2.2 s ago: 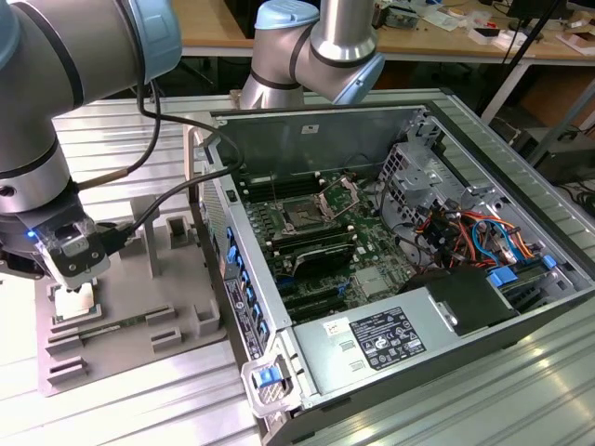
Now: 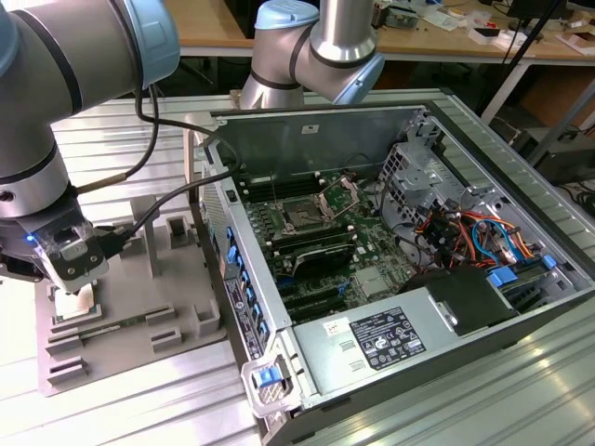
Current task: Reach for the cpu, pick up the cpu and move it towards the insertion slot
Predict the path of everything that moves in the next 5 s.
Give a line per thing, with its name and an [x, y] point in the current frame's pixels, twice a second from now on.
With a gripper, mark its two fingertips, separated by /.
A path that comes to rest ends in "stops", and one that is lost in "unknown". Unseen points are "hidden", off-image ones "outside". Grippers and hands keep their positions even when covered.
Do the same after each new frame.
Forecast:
gripper: [73, 285]/[73, 285] [76, 284]/[70, 285] [85, 282]/[60, 287] [93, 280]/[52, 288] [93, 280]/[52, 288] [93, 281]/[52, 289] [93, 282]/[52, 290] [93, 283]/[53, 292] stops

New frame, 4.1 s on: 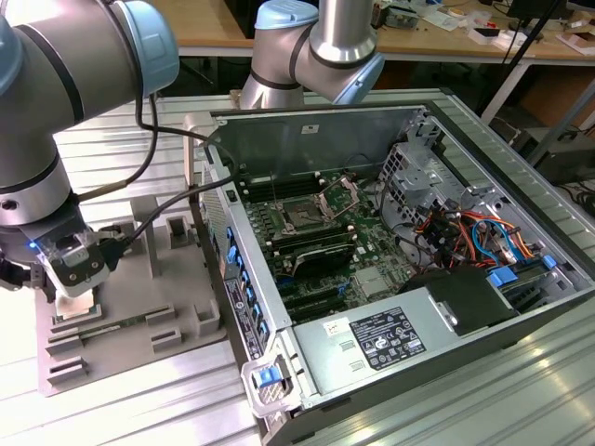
gripper: [93, 284]/[54, 293] [94, 286]/[54, 294] [93, 288]/[54, 296] [93, 288]/[53, 296] [96, 287]/[50, 297] [96, 292]/[50, 302] stops

